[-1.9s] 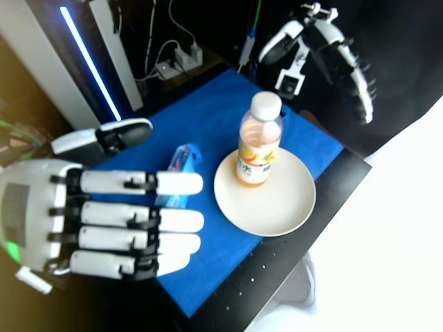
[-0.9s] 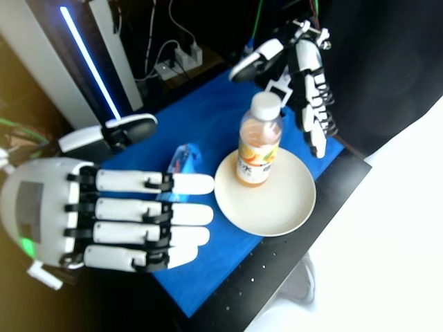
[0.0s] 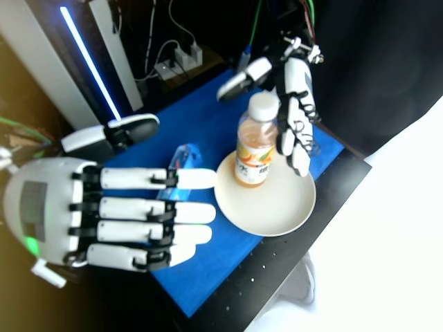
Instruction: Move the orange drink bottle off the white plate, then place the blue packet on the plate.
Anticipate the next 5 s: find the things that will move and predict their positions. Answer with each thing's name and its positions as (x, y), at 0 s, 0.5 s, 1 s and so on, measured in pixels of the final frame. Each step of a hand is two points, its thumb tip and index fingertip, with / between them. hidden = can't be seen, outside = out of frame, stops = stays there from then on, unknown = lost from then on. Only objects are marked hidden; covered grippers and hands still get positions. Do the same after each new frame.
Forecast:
orange drink bottle: (257, 140) (253, 139) (253, 139) (270, 124) (268, 88) (249, 70) (236, 73) (228, 81) (226, 84) stops
left robot hand: (156, 123)/(215, 178) (158, 121)/(217, 174) (157, 119)/(216, 172) (159, 119)/(217, 172) (160, 118)/(219, 174) (161, 117)/(220, 172) (162, 116)/(222, 169) stops
right robot hand: (219, 98)/(285, 152) (236, 114)/(262, 160) (239, 119)/(257, 162) (251, 111)/(275, 147) (250, 77)/(271, 107) (235, 62)/(250, 88) (222, 66)/(235, 91) (216, 73)/(226, 100) (215, 76)/(223, 103) stops

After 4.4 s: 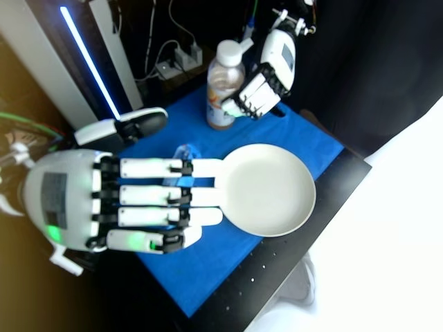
left robot hand: (165, 116)/(223, 167) (165, 116)/(223, 167) (164, 116)/(224, 166) (164, 114)/(224, 159) (161, 106)/(227, 137) (168, 111)/(237, 112) (167, 132)/(235, 123) (157, 152)/(226, 154) (156, 162)/(217, 172) (163, 171)/(203, 175) (172, 172)/(198, 174)
right robot hand: (214, 77)/(222, 104) (213, 77)/(222, 106) (208, 75)/(218, 108) (199, 57)/(230, 114) (198, 38)/(238, 105) (202, 24)/(246, 92) (211, 24)/(263, 83) (222, 26)/(282, 74) (227, 26)/(292, 69) stops

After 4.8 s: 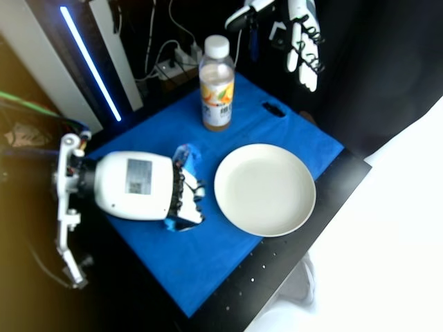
blue packet: (178, 187) (189, 179) (200, 170) (220, 161) (242, 151) (258, 145) (253, 155) (248, 165) (249, 168) (250, 172) (250, 172)
left robot hand: (167, 176)/(194, 177) (179, 167)/(204, 169) (190, 158)/(215, 160) (210, 150)/(235, 150) (233, 141)/(257, 140) (249, 136)/(273, 134) (244, 146)/(267, 145) (239, 156)/(262, 156) (235, 145)/(279, 136) (231, 134)/(296, 115) (185, 85)/(265, 63)
right robot hand: (227, 27)/(291, 70) (227, 28)/(290, 70) (227, 28)/(289, 70) (225, 29)/(287, 73) (223, 31)/(284, 76) (221, 30)/(281, 76) (220, 30)/(280, 76) (219, 30)/(279, 75) (220, 28)/(282, 73) (221, 27)/(286, 70) (235, 12)/(305, 44)

